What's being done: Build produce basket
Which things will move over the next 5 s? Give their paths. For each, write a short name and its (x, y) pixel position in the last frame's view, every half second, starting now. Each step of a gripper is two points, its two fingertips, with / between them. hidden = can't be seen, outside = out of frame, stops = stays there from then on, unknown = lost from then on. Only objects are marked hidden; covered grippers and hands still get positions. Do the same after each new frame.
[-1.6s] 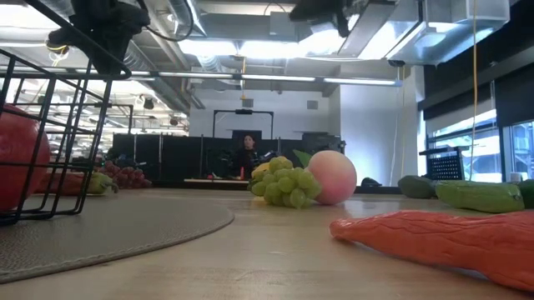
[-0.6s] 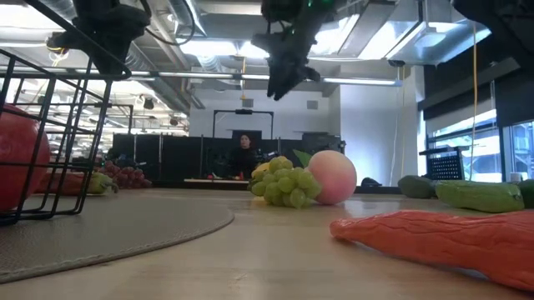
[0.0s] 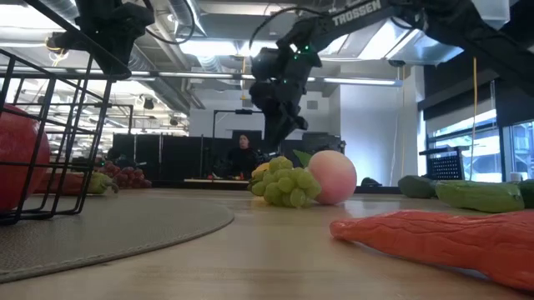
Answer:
yellow starfruit: (273, 172) (273, 172) (273, 172) (272, 172) (270, 174) (268, 175) (253, 147) (238, 123) (224, 111) (212, 103) (212, 104)
robot's left gripper: (116, 80)/(122, 78) (116, 80)/(122, 78) (116, 80)/(122, 78) (116, 80)/(123, 78) (117, 80)/(123, 78) (117, 80)/(123, 78) (118, 80)/(123, 78) (146, 66)/(145, 65) (172, 56)/(168, 55) (191, 68)/(187, 69) (196, 79)/(192, 80)
robot's right gripper: (266, 145)/(271, 148) (271, 155)/(276, 157) (272, 159)/(276, 161) (272, 162)/(277, 164) (270, 172)/(274, 173) (266, 171)/(267, 171) (252, 137)/(252, 137) (235, 112)/(235, 112) (225, 100)/(225, 100) (211, 93)/(211, 92) (211, 93)/(211, 93)

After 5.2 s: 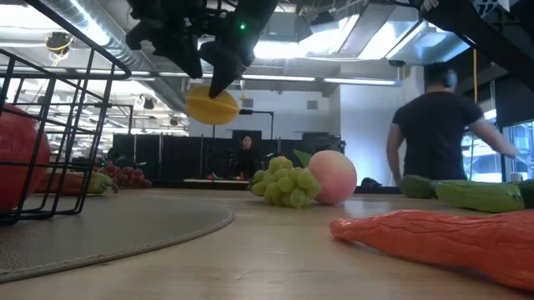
yellow starfruit: (212, 105) (209, 105) (208, 100) (207, 89) (198, 79) (197, 79) (197, 79) (189, 83) (157, 74) (83, 23) (13, 2)
robot's left gripper: (195, 81)/(191, 82) (193, 82)/(188, 83) (191, 81)/(187, 81) (179, 63)/(176, 63) (180, 51)/(177, 48) (183, 61)/(180, 59) (182, 66)/(182, 65) (178, 67)/(178, 67) (147, 61)/(147, 61) outside outside
robot's right gripper: (211, 93)/(211, 93) (207, 91)/(208, 91) (208, 86)/(208, 86) (209, 78)/(209, 78) (200, 68)/(200, 68) (198, 67)/(198, 67) (198, 67)/(198, 67) (195, 66)/(197, 65) (203, 48)/(205, 47) (221, 14)/(224, 15) (219, 8)/(222, 10)

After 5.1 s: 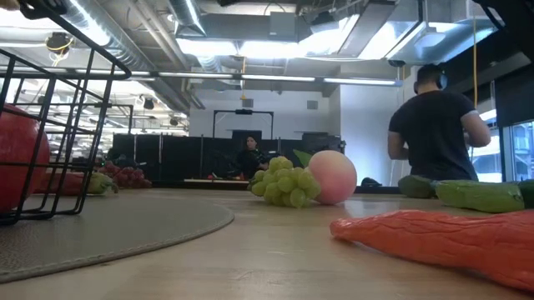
robot's left gripper: outside outside outside outside outside outside outside (72, 60)/(74, 56) (92, 93)/(95, 90) (118, 143)/(118, 141) (113, 174)/(112, 175)
robot's right gripper: (217, 1)/(219, 4) outside outside outside outside outside outside outside outside outside outside

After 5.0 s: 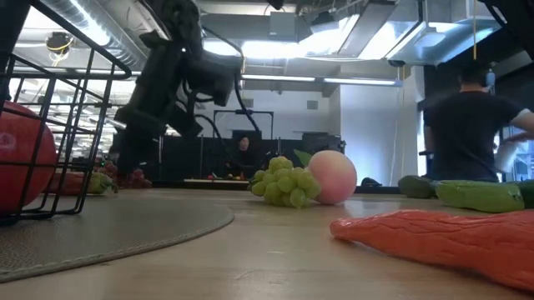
carrot with green top: (71, 183) (71, 183) (71, 183) (70, 183) (69, 180) (75, 146) (60, 77) (8, 10) hidden hidden hidden
robot's left gripper: (113, 174)/(112, 175) (104, 174)/(102, 175) (109, 176)/(107, 177) (86, 186)/(83, 188) (84, 186)/(84, 186) (107, 136)/(107, 136) (116, 54)/(116, 54) outside outside outside outside

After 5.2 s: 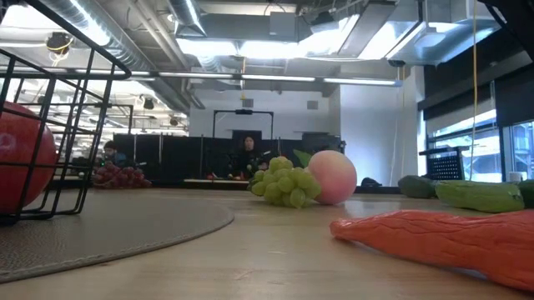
robot's left gripper: outside outside outside outside outside outside outside outside outside (53, 5)/outside (72, 23)/(78, 17)
robot's right gripper: outside outside outside outside outside outside outside outside outside outside outside/(370, 1)

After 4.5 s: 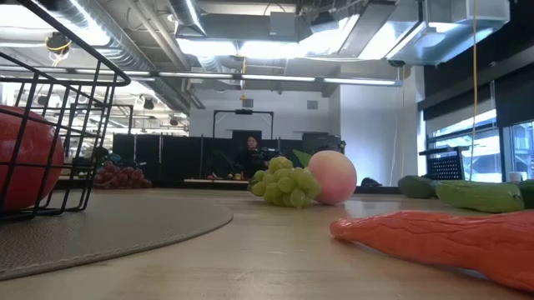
robot's left gripper: (53, 5)/outside (72, 23)/(78, 17) (79, 29)/(84, 24) (84, 32)/(88, 28) (84, 32)/(89, 27) (109, 34)/(115, 30) (126, 44)/(133, 41) (128, 48)/(135, 45) stops
robot's right gripper: outside outside/(370, 1) (387, 20)/(391, 28) (333, 47)/(338, 53) (283, 61)/(292, 70) (274, 108)/(282, 113) (281, 138)/(283, 138) (286, 143)/(286, 142) (284, 145)/(285, 143) (283, 148)/(284, 146) (283, 154)/(283, 152)

